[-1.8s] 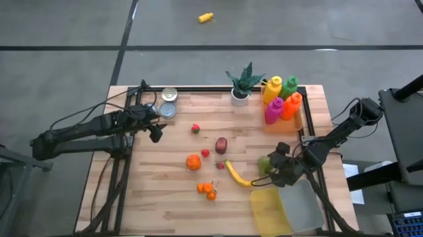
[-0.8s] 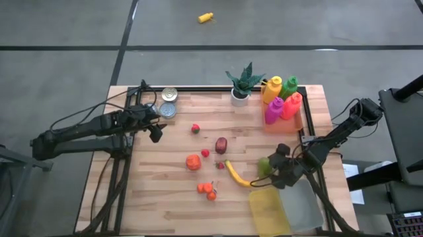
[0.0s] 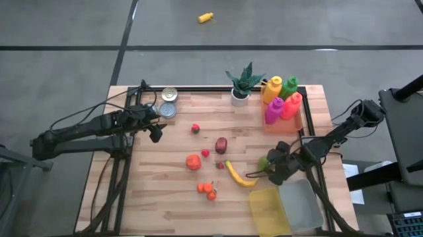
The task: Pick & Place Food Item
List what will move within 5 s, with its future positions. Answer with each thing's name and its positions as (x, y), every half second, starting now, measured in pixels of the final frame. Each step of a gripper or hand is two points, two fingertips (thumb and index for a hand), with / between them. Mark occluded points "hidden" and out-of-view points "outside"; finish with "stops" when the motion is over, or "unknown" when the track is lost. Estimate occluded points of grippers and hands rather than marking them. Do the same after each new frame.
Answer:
green pear: (266, 166) (266, 166) (266, 166) (270, 160) (280, 164) hidden hidden hidden hidden hidden (293, 196)
robot's right gripper: (264, 171)/(269, 157) (264, 171)/(267, 160) (264, 171)/(266, 160) (269, 166)/(272, 155) (277, 165)/(284, 156) (294, 184)/(304, 178) (295, 193)/(304, 187) (293, 192)/(303, 186) (293, 193)/(304, 185) (293, 171)/(304, 160) (267, 149)/(274, 133)

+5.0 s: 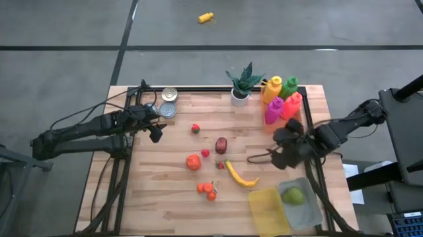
dark red fruit: (221, 145) (221, 145) (221, 145) (221, 145) (221, 145) (221, 145) (221, 145) (221, 145) (227, 139) (250, 150) (273, 161)
robot's right gripper: (267, 149)/(274, 133) (241, 132)/(250, 123) (225, 131)/(237, 129) (210, 137)/(225, 136) (213, 141)/(227, 140) (215, 143)/(229, 143) (216, 145)/(227, 144) (217, 145)/(226, 144) (221, 138)/(230, 135) (245, 135)/(253, 130) (271, 156)/(279, 149)

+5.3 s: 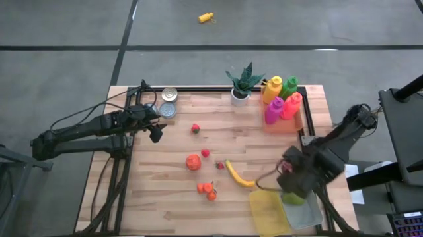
dark red fruit: (287, 167) (298, 191) (297, 208) (296, 213) (297, 211) (295, 212) stops
person's hand: outside outside outside (96, 75)/(97, 78) (163, 27)/(162, 30) (197, 9)/(195, 14) outside outside outside outside outside
robot's right gripper: (286, 174)/(293, 167) (296, 200)/(303, 193) (295, 216)/(302, 209) (294, 217)/(303, 209) (294, 217)/(305, 208) (290, 192)/(299, 182) (261, 152)/(268, 139) (233, 147)/(237, 134) (220, 163)/(223, 151) (219, 171)/(221, 159) (219, 173)/(220, 161)

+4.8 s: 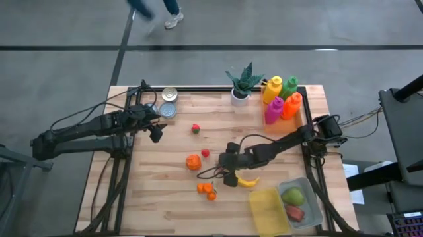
person's hand: outside (40, 45)/(36, 51) (66, 95)/(61, 103) outside outside outside outside outside outside outside outside

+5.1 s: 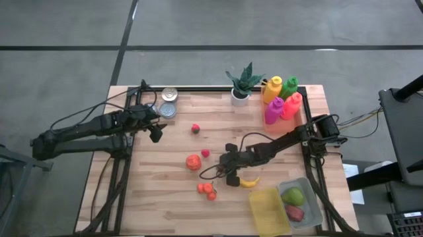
robot's right gripper: (219, 171)/(219, 166) (219, 171)/(219, 166) (215, 170)/(215, 165) (219, 163)/(220, 158) (247, 161)/(248, 156) (283, 181)/(285, 177) (288, 191)/(291, 187) (286, 190)/(289, 187) (283, 193)/(288, 186) (283, 196)/(290, 188) (279, 190)/(284, 181)

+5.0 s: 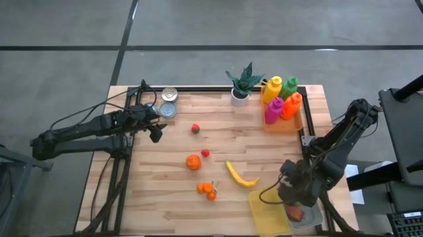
robot's right gripper: (279, 190)/(284, 181) (251, 152)/(258, 144) (229, 121)/(235, 114) (223, 135)/(228, 125) (209, 146)/(209, 135) (203, 158)/(200, 148) (206, 159)/(202, 150) (206, 157)/(203, 147) stops

